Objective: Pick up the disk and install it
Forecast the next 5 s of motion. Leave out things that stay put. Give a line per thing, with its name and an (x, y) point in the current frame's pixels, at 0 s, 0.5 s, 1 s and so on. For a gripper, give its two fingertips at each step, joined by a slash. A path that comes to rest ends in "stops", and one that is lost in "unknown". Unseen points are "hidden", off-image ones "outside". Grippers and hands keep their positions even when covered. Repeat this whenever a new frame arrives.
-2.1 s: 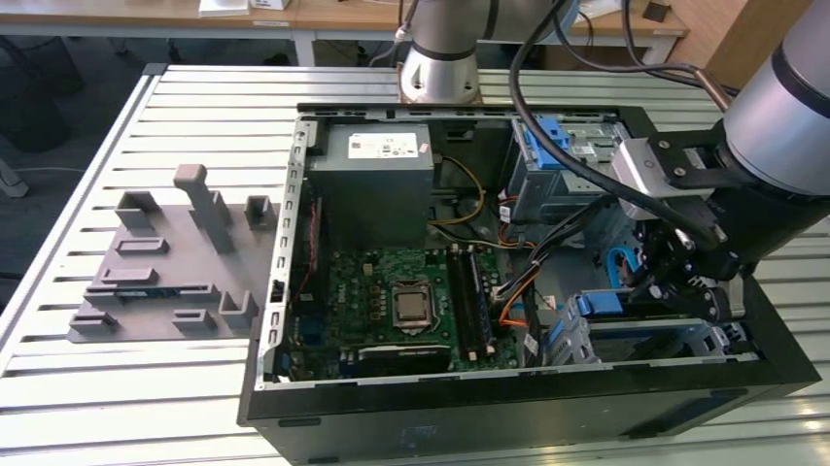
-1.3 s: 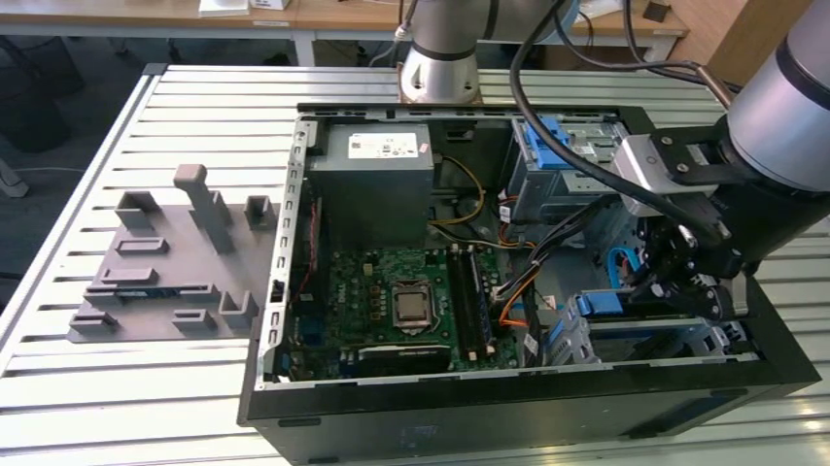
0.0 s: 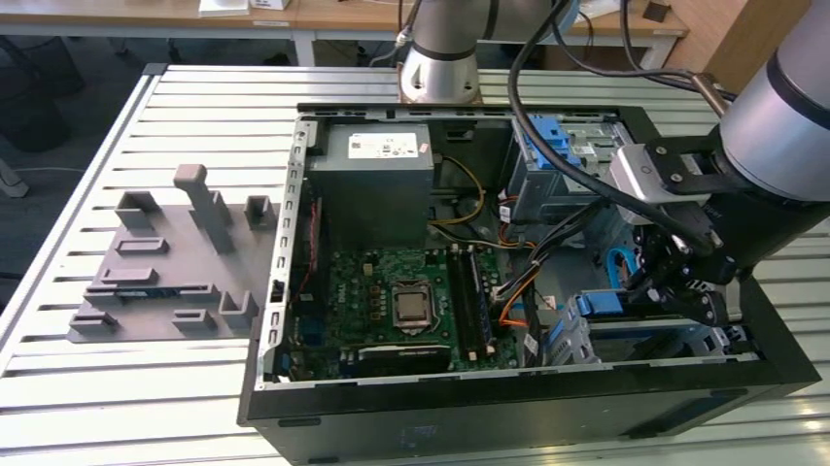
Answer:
gripper: (640, 290)/(643, 296) (640, 290)/(642, 297) (639, 286)/(645, 299) (643, 281)/(649, 295) (648, 285)/(648, 286) (659, 285)/(660, 285) (664, 286)/(664, 287) (662, 289)/(662, 290) (662, 288)/(663, 289) stops

